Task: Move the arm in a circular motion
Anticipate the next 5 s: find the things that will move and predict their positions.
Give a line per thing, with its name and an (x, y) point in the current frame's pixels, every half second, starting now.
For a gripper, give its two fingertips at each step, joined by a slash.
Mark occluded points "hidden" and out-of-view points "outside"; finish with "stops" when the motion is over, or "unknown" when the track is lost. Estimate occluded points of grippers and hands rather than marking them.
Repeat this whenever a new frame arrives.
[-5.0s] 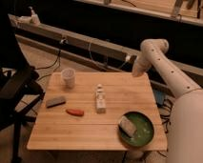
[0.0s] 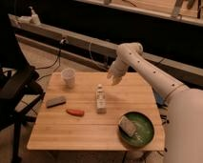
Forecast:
robot's right gripper: (115, 87)/(110, 77) (112, 88)/(106, 79) (114, 87)/(111, 83) (119, 95)/(118, 94) (131, 102)/(125, 93) (129, 103)/(122, 93) (127, 97)/(120, 87) (127, 93)/(125, 90) (142, 90)/(141, 89) (145, 81)/(144, 79) (145, 80)/(141, 74)

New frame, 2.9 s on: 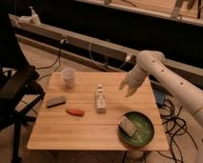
robot's right gripper: (127, 98)/(119, 88) (126, 94)/(123, 89) (139, 91)/(138, 90) (146, 83)/(145, 82) (145, 80)/(141, 73) (142, 81)/(138, 75) (137, 82)/(133, 76) (137, 84)/(133, 77) (132, 85)/(127, 78) (134, 86)/(129, 80) (132, 87)/(127, 81)

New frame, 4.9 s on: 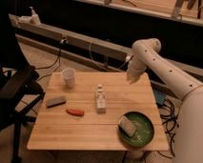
robot's right gripper: (133, 87)/(128, 80) (132, 87)/(127, 80) (132, 89)/(127, 82) (127, 89)/(122, 82) (126, 87)/(125, 87) (113, 93)/(112, 92) (99, 93)/(98, 93) (96, 85)/(95, 85) (100, 81)/(99, 80) (100, 81)/(99, 80) (106, 85)/(99, 79)

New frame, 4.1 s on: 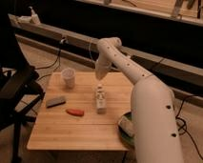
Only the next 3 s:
robot's right gripper: (100, 81)/(99, 80) (101, 81)/(98, 80) (107, 85)/(99, 80) (101, 83)/(98, 81) (111, 80)/(111, 80) (130, 79)/(129, 78) (140, 83)/(140, 82)

